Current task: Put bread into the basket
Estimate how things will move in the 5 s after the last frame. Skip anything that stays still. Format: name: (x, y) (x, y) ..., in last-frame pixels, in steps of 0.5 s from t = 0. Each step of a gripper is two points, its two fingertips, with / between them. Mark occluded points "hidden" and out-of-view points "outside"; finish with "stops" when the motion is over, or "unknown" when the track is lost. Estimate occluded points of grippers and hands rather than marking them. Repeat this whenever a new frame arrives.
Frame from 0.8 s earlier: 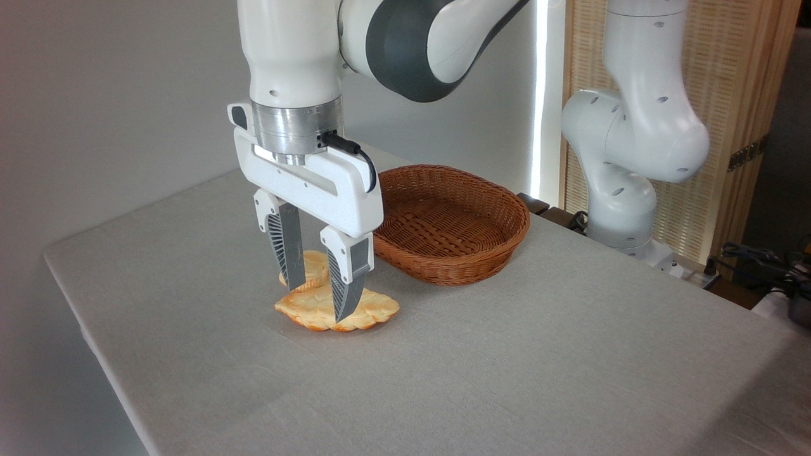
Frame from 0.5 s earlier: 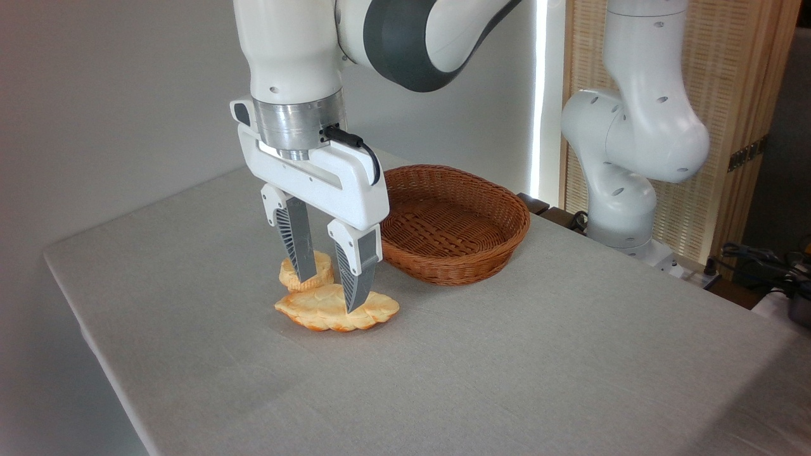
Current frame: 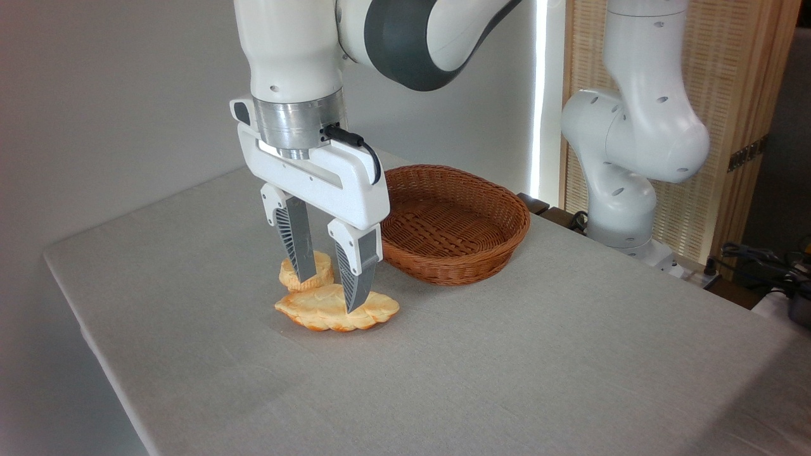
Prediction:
white gripper with gray fingers: (304, 281)/(350, 313) (304, 281)/(350, 313) (305, 281)/(350, 313) (305, 280)/(349, 312) (303, 278)/(348, 310) (305, 274)/(345, 308) (318, 274)/(346, 311) (336, 278)/(352, 318) (354, 282)/(357, 325) stops

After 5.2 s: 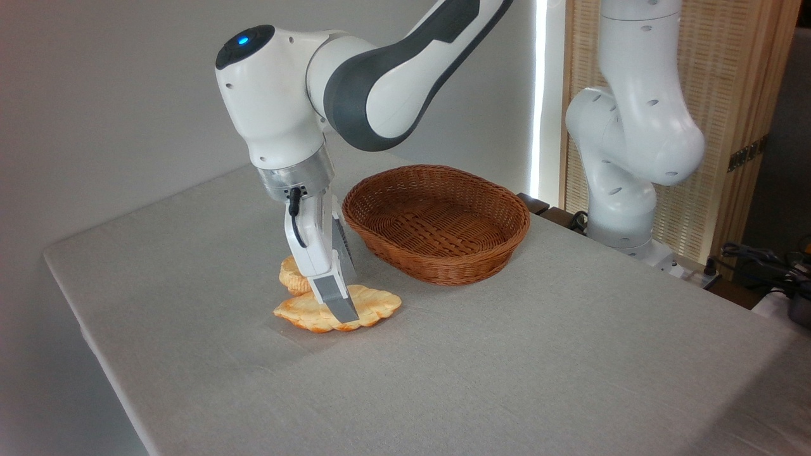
long golden bread: (337, 309) (337, 309) (336, 310) (337, 309) (337, 310) (331, 281) (355, 199) (386, 164) (405, 171) (410, 184) (415, 197)
white gripper with gray fingers: (351, 276)/(351, 320) (354, 282)/(354, 327) (346, 288)/(345, 334) (346, 288)/(345, 334) (346, 295)/(346, 324) (340, 267)/(340, 293) (359, 190)/(367, 207) (386, 158)/(400, 168) (389, 166)/(407, 178) (356, 181)/(383, 197) (323, 195)/(359, 216)

